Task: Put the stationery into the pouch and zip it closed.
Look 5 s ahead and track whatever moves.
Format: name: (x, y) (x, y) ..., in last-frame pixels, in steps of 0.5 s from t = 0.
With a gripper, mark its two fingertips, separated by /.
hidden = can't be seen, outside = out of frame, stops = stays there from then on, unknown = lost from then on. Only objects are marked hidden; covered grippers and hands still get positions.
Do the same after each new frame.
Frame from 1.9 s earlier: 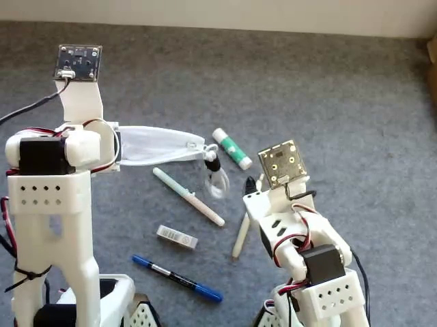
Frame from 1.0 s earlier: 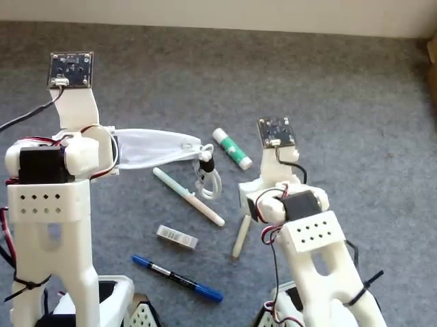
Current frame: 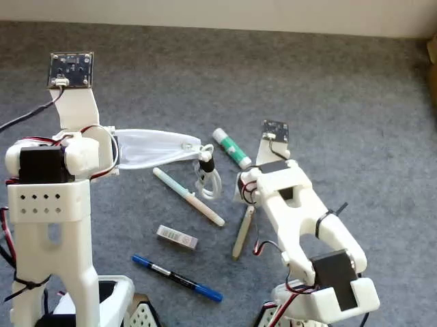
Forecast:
beige pen: (247, 217) (246, 219) (247, 208) (240, 204) (223, 198) (200, 189) (186, 170) (179, 144) (172, 124) (162, 124) (163, 135)
right gripper: (244, 200)/(264, 203) (244, 200)/(254, 202) (244, 184)/(255, 185) (236, 177)/(248, 178) (219, 176)/(232, 173) (193, 170)/(207, 166) (179, 156)/(195, 149) (174, 135)/(194, 128) (168, 118)/(190, 111) (155, 117)/(175, 110) (153, 130)/(169, 122)

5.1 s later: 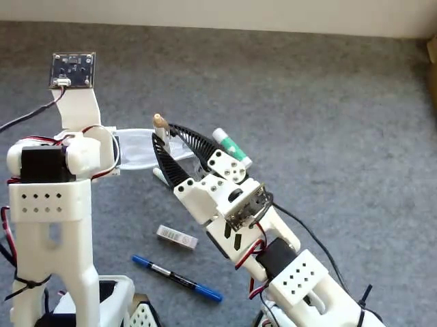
white mesh zipper pouch: (158, 149) (159, 151) (159, 150) (159, 151) (159, 150) (154, 148) (143, 146) (130, 143) (125, 143) stops
beige pen: (163, 138) (165, 144) (160, 155) (159, 157) (145, 157) (138, 156) (128, 155) (117, 153) (112, 153) stops
left gripper: (117, 153)/(119, 149) (118, 154)/(121, 149) (118, 154)/(121, 149) (118, 154)/(121, 149) (118, 154)/(120, 149) (112, 153)/(115, 148) (101, 152)/(104, 147) (89, 150)/(92, 146) (86, 150)/(88, 146) stops
right gripper: (153, 134)/(169, 125) (154, 142)/(169, 133) (147, 153)/(174, 123) (146, 160)/(171, 131) (152, 178)/(177, 150) (179, 175)/(207, 153) (198, 163)/(226, 147) (205, 151)/(231, 138) (210, 145)/(234, 133) (214, 146)/(236, 134) (216, 148)/(235, 137)

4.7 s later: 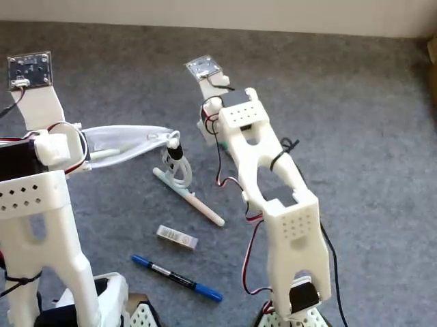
green and white glue stick: (232, 149) (232, 149) (231, 150) (231, 145) (223, 147) (218, 157) (210, 160) (201, 159) (188, 161) (175, 169) (174, 161)
right gripper: (215, 146)/(236, 136) (217, 149)/(235, 137) (219, 151)/(234, 139) (218, 143)/(233, 134) (206, 144)/(223, 134) (202, 150)/(219, 141) (194, 153)/(212, 143) (185, 154)/(203, 143) (172, 160)/(192, 146) (154, 169)/(178, 152) (151, 161)/(176, 146)

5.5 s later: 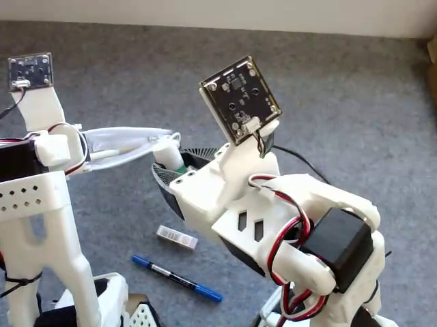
white mesh zipper pouch: (126, 146) (126, 146) (126, 146) (127, 147) (127, 151) (128, 155) (130, 153) (131, 151) (132, 150) stops
green and white glue stick: (175, 163) (173, 165) (157, 155) (139, 137) (137, 128) (135, 119) (133, 127) (131, 135) (130, 143) (134, 146) (137, 145)
right gripper: (154, 163)/(178, 149) (151, 162)/(175, 149) (136, 148)/(161, 134) (119, 128)/(144, 115) (119, 118)/(143, 106) (119, 108)/(141, 97) (118, 118)/(140, 107) (116, 128)/(139, 116) (115, 135)/(136, 122) (113, 140)/(132, 124) (126, 147)/(142, 130)

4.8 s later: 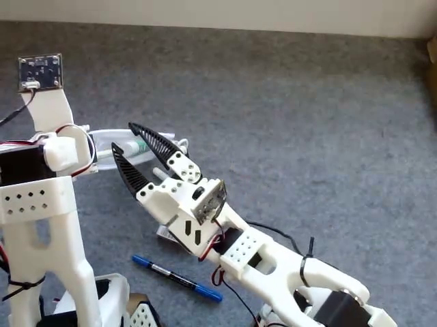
white mesh zipper pouch: (133, 149) (126, 145) (119, 142) stops
beige pen: (120, 152) (114, 151) (108, 150) stops
green and white glue stick: (139, 146) (135, 144) (131, 141) stops
white eraser with barcode: (178, 237) (178, 237) (178, 237) (178, 237) hidden hidden hidden hidden hidden (175, 232) (154, 208)
left gripper: (94, 153)/(96, 149) (87, 152)/(89, 147) (80, 150)/(81, 145) stops
right gripper: (113, 142)/(129, 123) (146, 154)/(161, 140) (180, 166)/(193, 157) (180, 211)/(192, 199) (172, 233)/(182, 219) (168, 242)/(177, 226) (168, 243)/(176, 228) (167, 241)/(173, 229) (169, 243)/(176, 231) (166, 238)/(174, 226) (142, 210)/(155, 198)

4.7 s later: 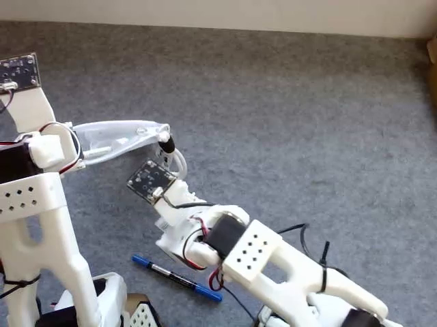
white eraser with barcode: (175, 232) (141, 192) (128, 154) (124, 127) (117, 123) (114, 123) (109, 139) (103, 151) stops
right gripper: (165, 235)/(173, 223) (127, 193)/(143, 181) (114, 153)/(134, 142) (111, 125)/(134, 116) (105, 121)/(126, 113) (103, 122)/(122, 113) (100, 130)/(117, 115) (106, 142)/(120, 125) (125, 160)/(138, 145) (138, 191)/(150, 178) (144, 229)/(153, 219)

